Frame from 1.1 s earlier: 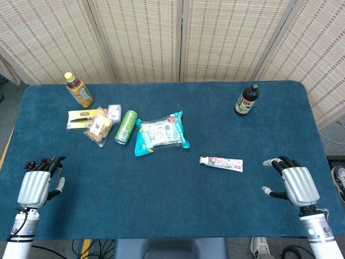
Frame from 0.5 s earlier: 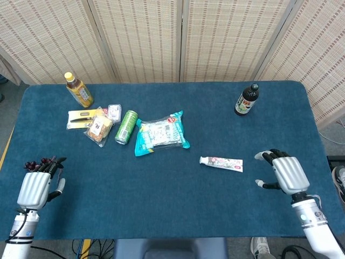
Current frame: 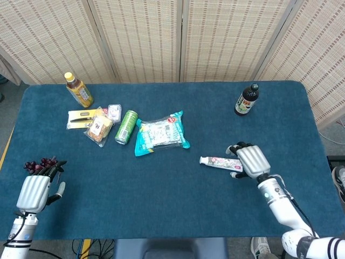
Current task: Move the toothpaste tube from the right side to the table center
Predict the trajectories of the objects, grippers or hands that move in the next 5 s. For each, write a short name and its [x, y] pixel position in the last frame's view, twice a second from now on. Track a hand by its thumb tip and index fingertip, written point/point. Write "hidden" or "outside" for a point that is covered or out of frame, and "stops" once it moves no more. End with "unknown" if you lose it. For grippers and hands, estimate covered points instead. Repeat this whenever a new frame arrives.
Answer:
white toothpaste tube: [222, 163] [222, 163] [222, 163] [222, 164] [222, 164] [219, 166] [214, 169] [208, 176] [201, 179] [193, 178] [190, 178]
left robot hand: [64, 183]/[66, 161] [61, 185]/[64, 164] [59, 186]/[61, 165] [57, 186]/[59, 165] [56, 186]/[58, 165] [57, 186]/[60, 164] [65, 181]/[71, 161] [90, 178]/[101, 160] [117, 180]/[132, 164] [134, 185]/[152, 172] [143, 189]/[163, 178]
right robot hand: [231, 174]/[227, 152] [218, 171]/[214, 151] [212, 170]/[208, 151] [212, 170]/[209, 154] [214, 170]/[212, 156] [210, 168]/[209, 158] [206, 170]/[204, 160] [199, 178]/[197, 168] [193, 183]/[189, 173] [187, 181]/[182, 172] [183, 182]/[178, 172]

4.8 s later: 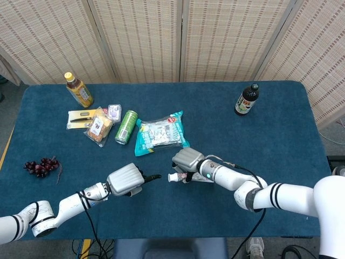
white toothpaste tube: [191, 178] [188, 178] [187, 178] [187, 178] [185, 176] [185, 176] [183, 175] [181, 175] [181, 174] [179, 169] [174, 170]
left robot hand: [141, 188]/[161, 176] [147, 190]/[167, 179] [150, 189]/[170, 180] [147, 188]/[167, 179] [146, 188]/[165, 178] [143, 186]/[162, 177] [141, 186]/[159, 176] [140, 186]/[157, 175] [132, 180]/[150, 168] [124, 174]/[141, 161] [117, 169]/[131, 153]
right robot hand: [184, 181]/[180, 172] [181, 182]/[177, 173] [179, 182]/[175, 173] [178, 182]/[175, 173] [178, 181]/[174, 172] [178, 181]/[175, 172] [178, 180]/[175, 171] [178, 179]/[174, 169] [179, 179]/[175, 169] [180, 174]/[172, 161] [189, 165]/[173, 140]

